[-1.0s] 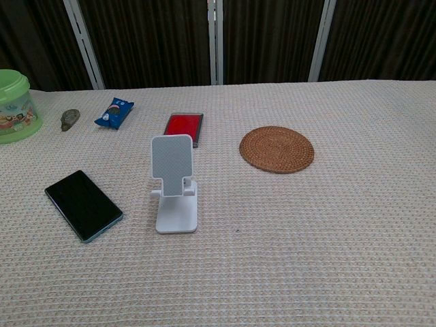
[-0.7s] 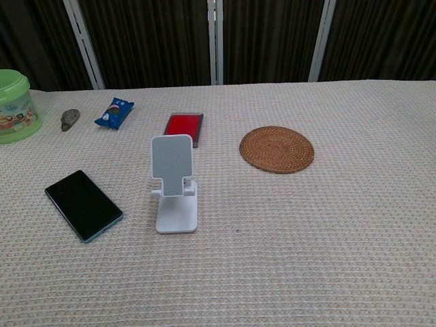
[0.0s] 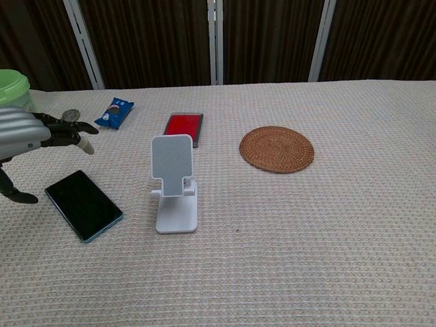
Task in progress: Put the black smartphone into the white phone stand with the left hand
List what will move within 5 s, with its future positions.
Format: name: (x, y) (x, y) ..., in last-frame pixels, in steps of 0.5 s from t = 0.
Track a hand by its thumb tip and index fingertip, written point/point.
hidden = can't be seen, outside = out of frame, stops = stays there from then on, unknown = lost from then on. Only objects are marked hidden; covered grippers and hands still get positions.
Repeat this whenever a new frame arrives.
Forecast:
black smartphone: (84, 206) (84, 206) (84, 206) (78, 167) (96, 119) (140, 104) (169, 124) (174, 136) (174, 143) stops
left silver robot hand: (37, 200)/(92, 152) (57, 219)/(107, 183) (67, 227)/(116, 195) (65, 192)/(107, 159) (79, 144)/(122, 113) (119, 126)/(166, 110) (147, 145)/(197, 146) (149, 160)/(203, 163) (150, 165)/(209, 170) (144, 138)/(212, 120) (80, 83)/(129, 0)

